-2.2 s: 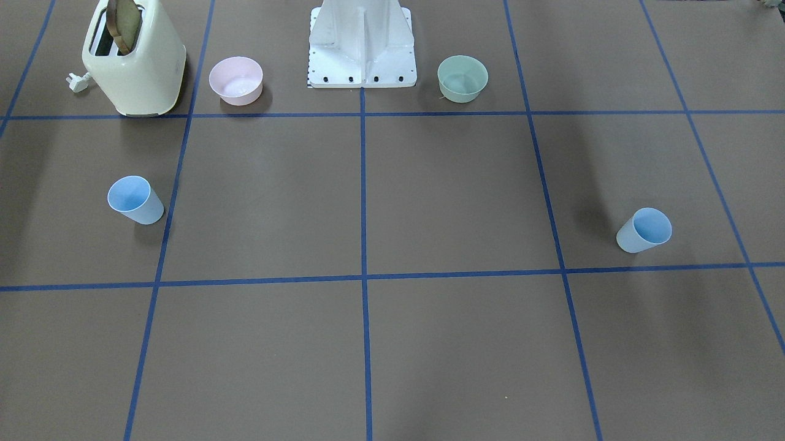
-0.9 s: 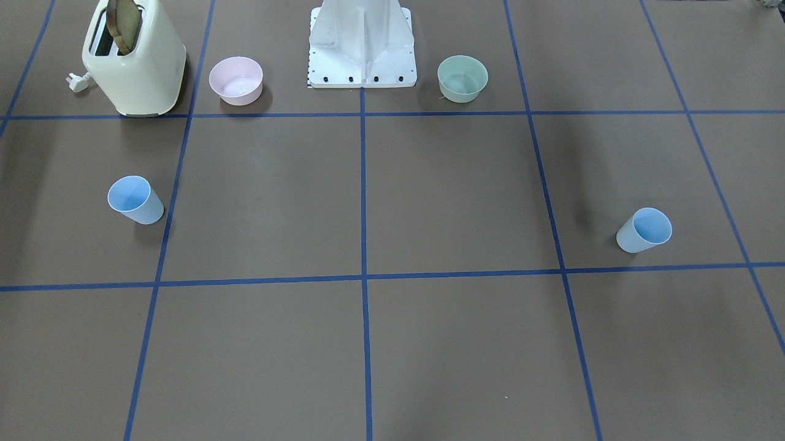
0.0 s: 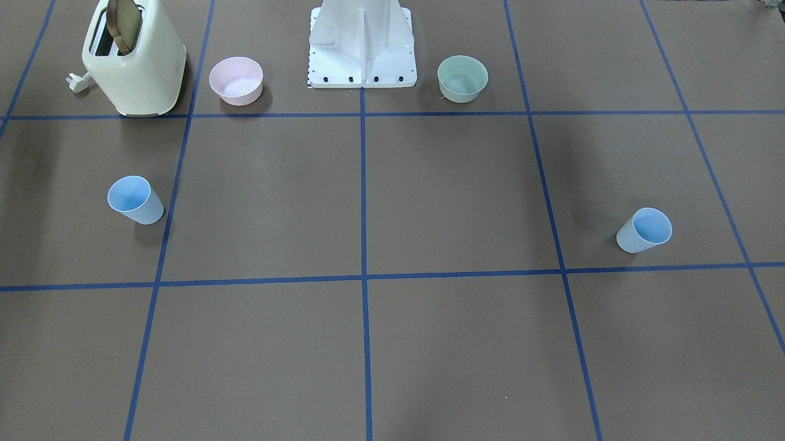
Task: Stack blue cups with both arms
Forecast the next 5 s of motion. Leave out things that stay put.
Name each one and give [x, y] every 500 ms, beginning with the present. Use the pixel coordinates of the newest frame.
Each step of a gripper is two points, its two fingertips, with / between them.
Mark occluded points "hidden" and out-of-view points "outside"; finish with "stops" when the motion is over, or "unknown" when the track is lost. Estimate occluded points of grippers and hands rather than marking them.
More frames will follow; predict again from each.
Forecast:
light blue cup: [644, 230] [644, 230] [644, 230] [644, 230] [640, 231] [580, 226] [494, 219] [409, 211] [387, 198] [367, 186] [363, 184]
robot's left gripper: outside [773, 222]/[726, 213] [720, 229]/[676, 221] [694, 239]/[659, 231] [670, 237]/[668, 237] [645, 228]/[644, 228] [538, 233]/[537, 233] [429, 210]/[428, 210] [386, 183]/[385, 182] stops

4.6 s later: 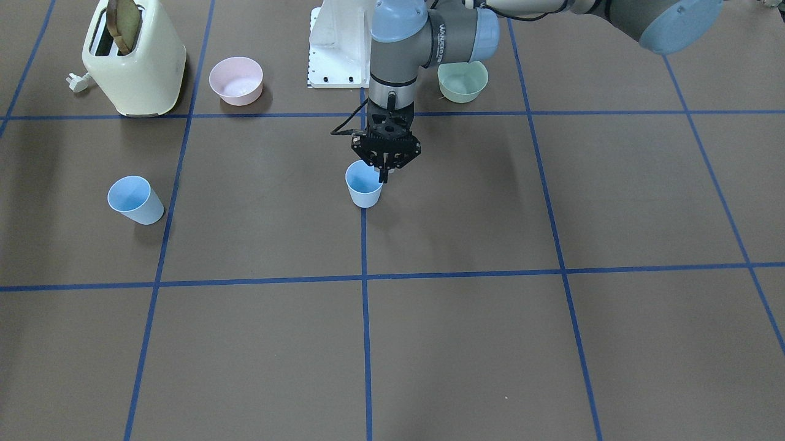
light blue cup: [135, 200] [135, 200] [135, 200] [135, 200] [135, 200] [135, 200] [135, 200] [137, 198] [141, 194] [209, 185] [284, 175]
robot's left gripper: [386, 182]/[385, 182] [386, 182]/[384, 182] [421, 183]/[381, 177] [598, 228]/[544, 217] outside outside outside outside outside outside outside
robot's right gripper: outside outside outside outside [46, 190]/outside [112, 205]/[62, 214] [138, 199]/[95, 209] [138, 199]/[112, 205] [131, 198]/[129, 199] [150, 200]/[148, 201] [260, 183]/[258, 183]

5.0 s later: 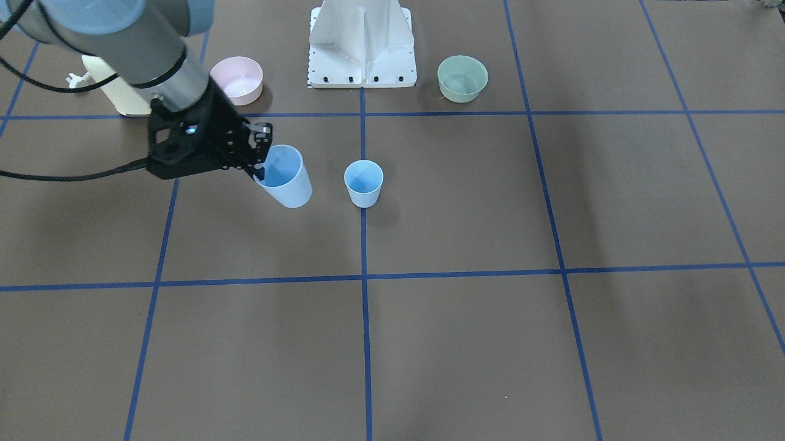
light blue cup: [283, 175] [326, 169] [364, 164] [364, 163] [363, 162] [363, 162] [363, 173] stops
robot's right gripper: [258, 183]/[256, 184] [344, 164]/[343, 164] [349, 166]/[347, 166] [349, 163]/[348, 163] [348, 161]/[347, 162] [349, 163]/[347, 163] [359, 171]/[342, 172] [332, 197]/[282, 199] [135, 253]/[74, 264] outside outside

